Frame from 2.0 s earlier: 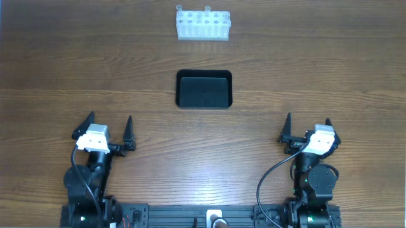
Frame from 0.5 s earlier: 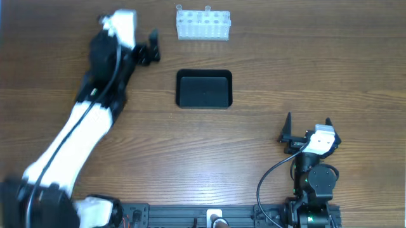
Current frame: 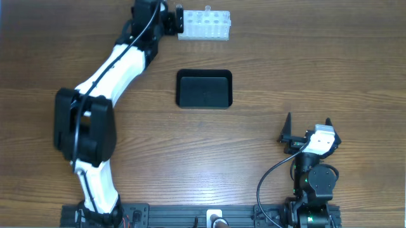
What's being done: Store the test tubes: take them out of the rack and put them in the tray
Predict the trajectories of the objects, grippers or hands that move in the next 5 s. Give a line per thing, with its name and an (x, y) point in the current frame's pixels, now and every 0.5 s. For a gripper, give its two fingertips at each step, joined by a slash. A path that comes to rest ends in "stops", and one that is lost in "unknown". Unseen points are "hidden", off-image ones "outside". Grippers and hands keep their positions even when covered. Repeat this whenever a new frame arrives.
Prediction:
clear test tube: (180, 20) hidden hidden hidden hidden hidden hidden hidden hidden (188, 75) (185, 80)
robot's left gripper: (150, 6)/(180, 8) outside/(189, 1) (168, 3)/(190, 4) (171, 5)/(187, 6) (175, 6)/(184, 6) (179, 6)/(184, 7) (180, 6)/(184, 6) outside outside (187, 62)/(190, 61) (183, 65)/(187, 65)

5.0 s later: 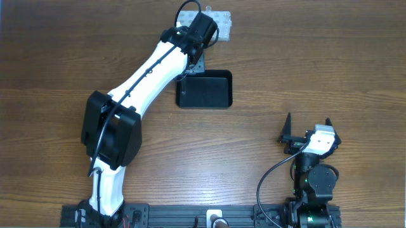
clear test tube: (185, 80) (184, 84) (184, 89) stops
robot's left gripper: (183, 65)/(187, 65) (182, 68)/(186, 68) (179, 66)/(191, 65) (179, 8)/(203, 5) (184, 8)/(205, 7) (187, 11)/(207, 11) (192, 9)/(206, 9) (197, 13)/(206, 14) (201, 13)/(204, 13) outside/(203, 0) (183, 41)/(187, 40)

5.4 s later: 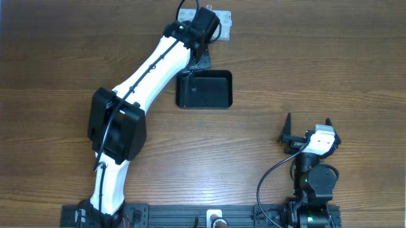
clear test tube: (193, 76) (195, 84) (193, 91) (196, 92) (201, 95) stops
robot's left gripper: (191, 65)/(194, 65) (194, 72)/(197, 71) (192, 77)/(195, 76) (187, 76)/(201, 74) outside (92, 0)/outside (77, 86)/(116, 86) (89, 109)/(125, 111) (93, 114)/(128, 115) stops

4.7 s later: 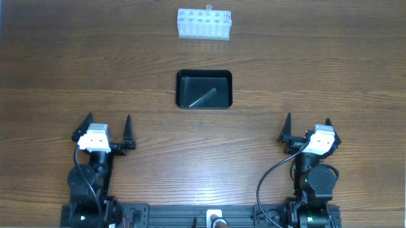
robot's right gripper: (291, 114)/(326, 119) (291, 114)/(326, 119) (272, 93)/(305, 91) (203, 59)/(232, 51) (187, 25)/(216, 21) (185, 15)/(214, 13) (188, 9)/(216, 7) (193, 11)/(216, 10) (199, 10)/(213, 10) (202, 10)/(211, 10) (207, 10)/(210, 10)

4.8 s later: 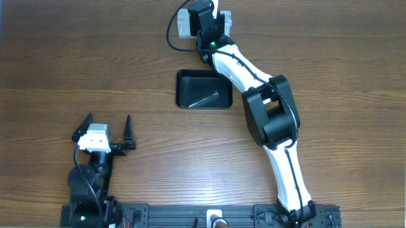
clear test tube: hidden hidden hidden (199, 72) (200, 84) (200, 88) stops
robot's right gripper: (205, 10)/(209, 10) (207, 10)/(209, 10) outside (200, 51)/(201, 51) (200, 72)/(201, 72) (199, 76)/(202, 76) (196, 80)/(205, 80) (183, 48)/(209, 45) (213, 5)/(242, 2) (216, 11)/(237, 10) (225, 10)/(232, 10)

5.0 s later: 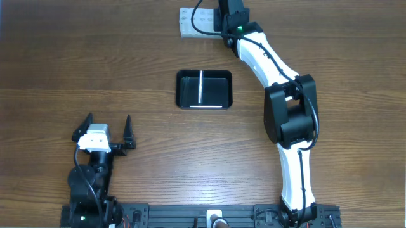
clear test tube: hidden hidden hidden (225, 58) (214, 85) (213, 89) (215, 89) (215, 92) stops
robot's right gripper: (225, 10)/(232, 10) (229, 11)/(230, 10) outside (221, 53)/(223, 53) (214, 74)/(216, 74) (208, 77)/(216, 77) (202, 72)/(222, 73) (232, 7)/(266, 5) (285, 42)/(324, 42) (282, 108)/(318, 110) (279, 116)/(313, 117)

